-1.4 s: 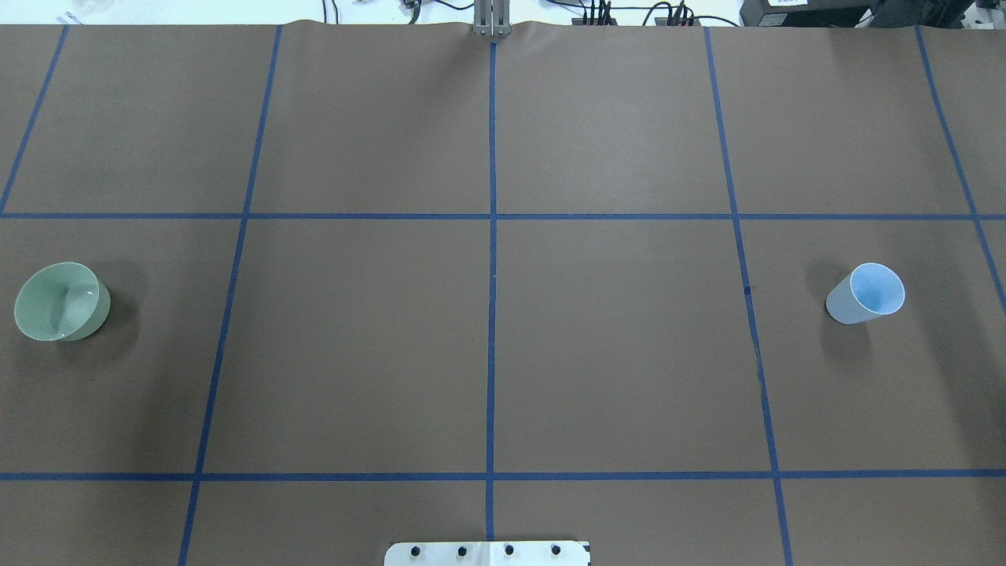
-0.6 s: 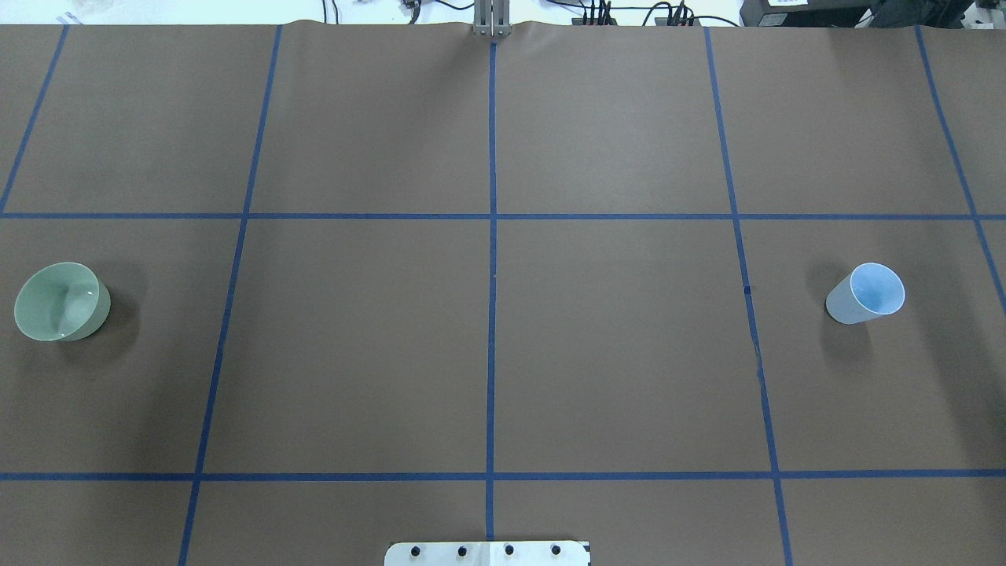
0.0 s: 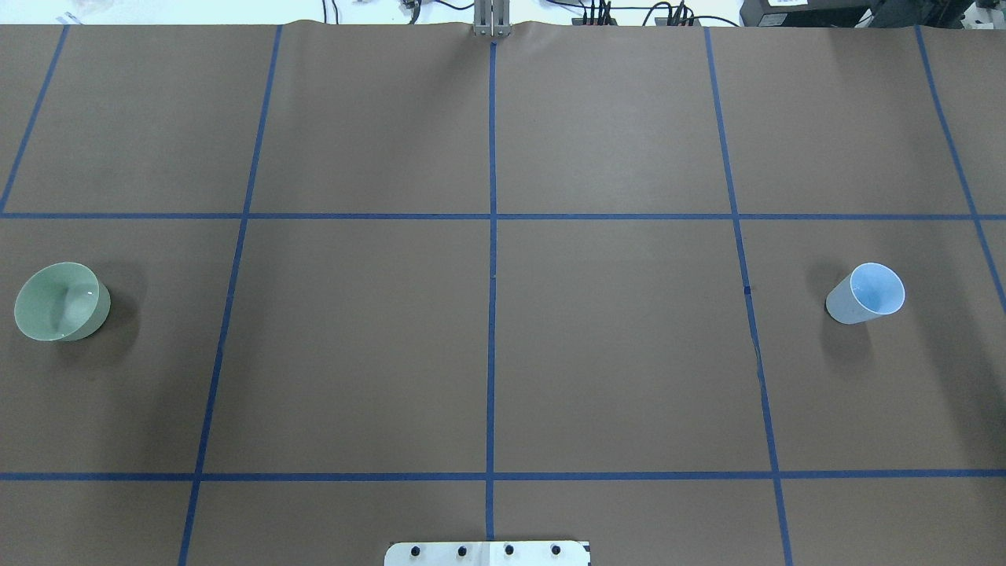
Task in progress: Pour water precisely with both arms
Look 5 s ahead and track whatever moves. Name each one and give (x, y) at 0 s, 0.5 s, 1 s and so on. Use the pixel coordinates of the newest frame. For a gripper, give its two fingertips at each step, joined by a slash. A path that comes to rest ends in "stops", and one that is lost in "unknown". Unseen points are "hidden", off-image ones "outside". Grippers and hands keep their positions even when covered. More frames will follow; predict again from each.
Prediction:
pale green bowl: (61, 302) (61, 302) (61, 302) (61, 302) (61, 302) (62, 302) (91, 292) (179, 265) (324, 250) (457, 268) (488, 287)
robot's left gripper: outside outside outside outside/(13, 233) outside/(36, 281) (15, 291)/(45, 301) (53, 291)/(54, 292) (128, 245)/(130, 245) (312, 246)/(314, 246) (434, 266)/(435, 266) (458, 284)/(461, 284)

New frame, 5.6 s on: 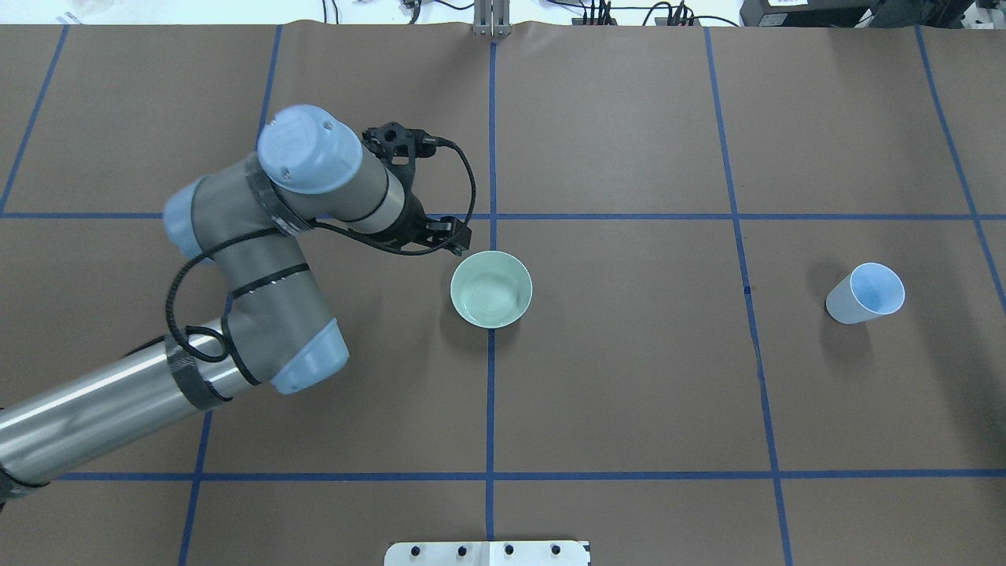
light blue cup: (865, 294) (865, 294) (865, 294) (865, 294) (865, 294) (865, 294) (865, 293) (863, 287) (865, 285) (872, 285) (883, 271)
robot's left gripper: (401, 245)/(456, 251) (194, 178)/(250, 202) outside outside outside outside outside outside stops
robot's right gripper: outside outside (988, 209)/outside (909, 236)/(981, 250) (841, 275)/(912, 294) (829, 289)/(897, 313) (830, 286)/(891, 311) (822, 282)/(880, 307) (829, 279)/(888, 303) (846, 270)/(899, 292) (859, 258)/(904, 276)

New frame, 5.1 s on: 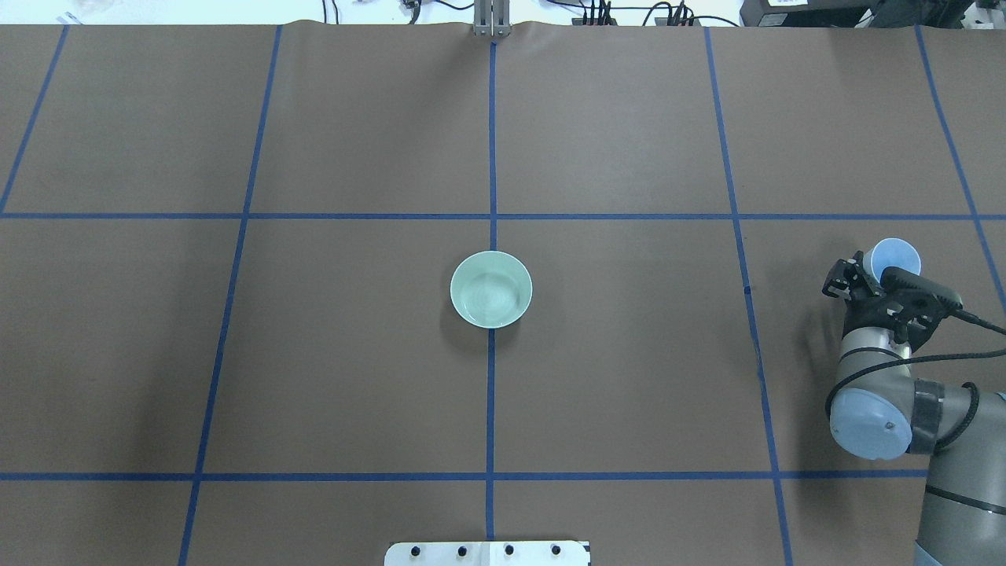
light blue cup: (885, 269) (864, 230) (767, 209) (655, 216) (610, 248) (572, 283) (547, 306) (549, 312) (547, 316) (546, 319) (536, 315)
robot's right gripper: (862, 254)/(907, 273) (843, 217)/(890, 233) (739, 203)/(787, 212) (629, 217)/(677, 211) (556, 281)/(593, 253) (535, 315)/(566, 282) (531, 318)/(561, 286) (529, 325)/(561, 293) (526, 325)/(560, 294) (525, 327)/(561, 296) (514, 322)/(550, 291)

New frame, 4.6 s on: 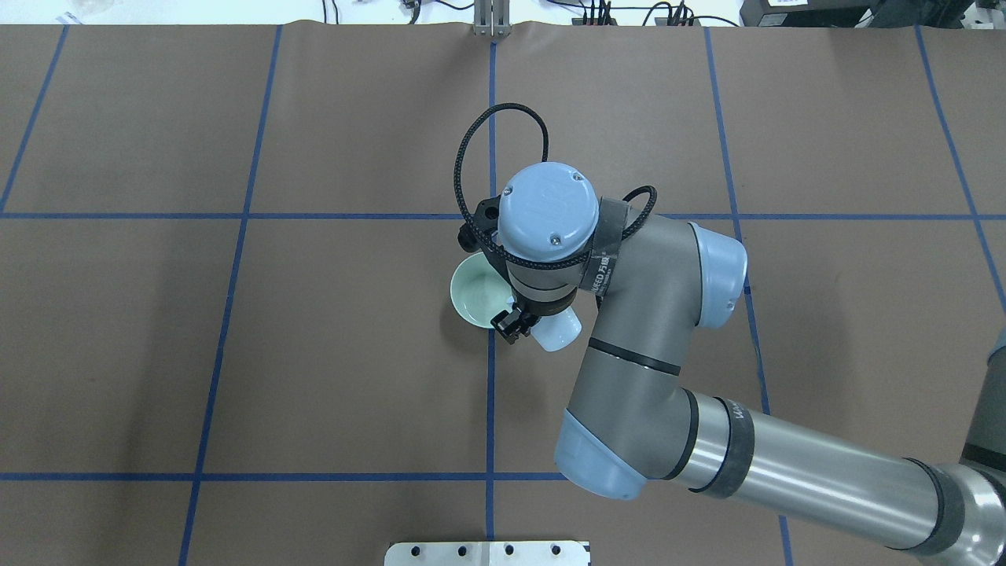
light blue cup: (547, 319) (532, 314) hidden hidden (509, 298) (500, 296) (495, 295) (513, 292) (549, 288) (586, 285) (626, 248)
robot's right gripper: (525, 327)/(560, 296) (512, 321)/(547, 290) (508, 320)/(545, 289) (499, 317)/(537, 285) (493, 315)/(532, 282) (488, 315)/(527, 281) (485, 313)/(523, 278) (482, 311)/(522, 276) (508, 306)/(550, 272) (560, 289)/(604, 259) (594, 245)/(646, 230)

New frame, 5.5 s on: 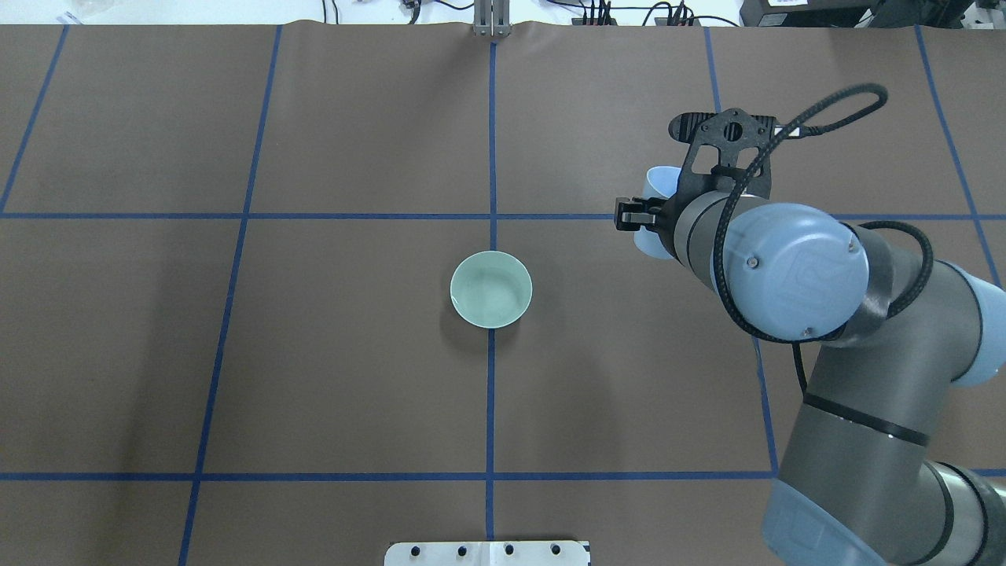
light blue cup: (665, 212) (729, 215) (804, 241) (821, 255) (839, 269) (853, 270) stops
robot's right gripper: (639, 206)/(694, 209) (709, 206)/(762, 220) (771, 231)/(822, 248) (801, 249)/(850, 266) (815, 258)/(862, 274) (828, 258)/(873, 275) (837, 251)/(884, 269) (839, 231)/(900, 255) (861, 198)/(928, 220) (870, 176)/(944, 185) (978, 149)/outside

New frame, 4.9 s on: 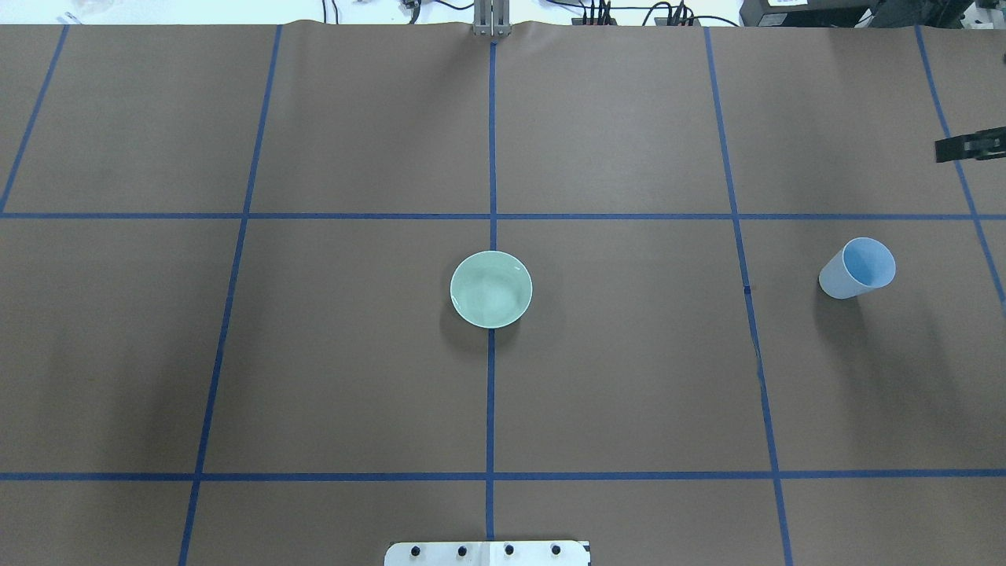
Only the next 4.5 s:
robot's left gripper: outside outside outside/(27, 114) (168, 148)/(215, 157) (317, 225)/(375, 222) (426, 305)/(487, 297) (443, 303)/(494, 298) (440, 293)/(470, 291) (456, 296)/(459, 295) (457, 278)/(459, 278)
robot's right gripper: (953, 152)/outside outside outside outside outside outside stops

